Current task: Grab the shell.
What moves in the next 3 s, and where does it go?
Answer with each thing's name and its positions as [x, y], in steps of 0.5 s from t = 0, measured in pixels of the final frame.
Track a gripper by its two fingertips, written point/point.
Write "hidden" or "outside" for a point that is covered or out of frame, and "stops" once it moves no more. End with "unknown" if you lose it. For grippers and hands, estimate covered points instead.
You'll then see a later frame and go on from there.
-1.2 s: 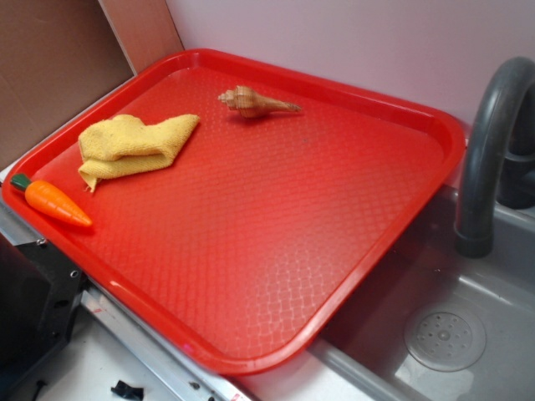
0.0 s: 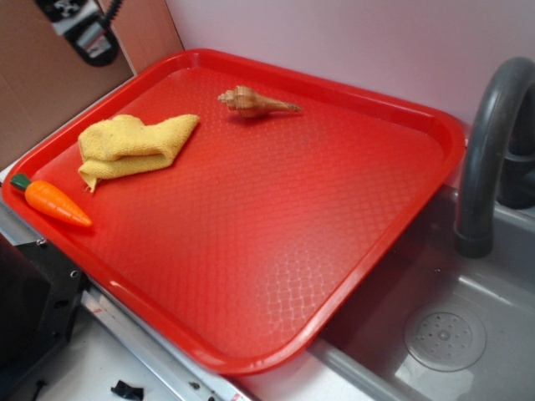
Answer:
tan spiral seashell: [255, 103] [255, 103] [255, 103] [259, 102] [243, 86] [197, 49] [169, 27]
robot's right gripper: [89, 11]/[115, 43] [182, 30]/[194, 68] [219, 67]/[229, 104] [239, 90]/[246, 125] [247, 97]/[252, 123] [201, 76]/[219, 98] [115, 29]/[146, 42]

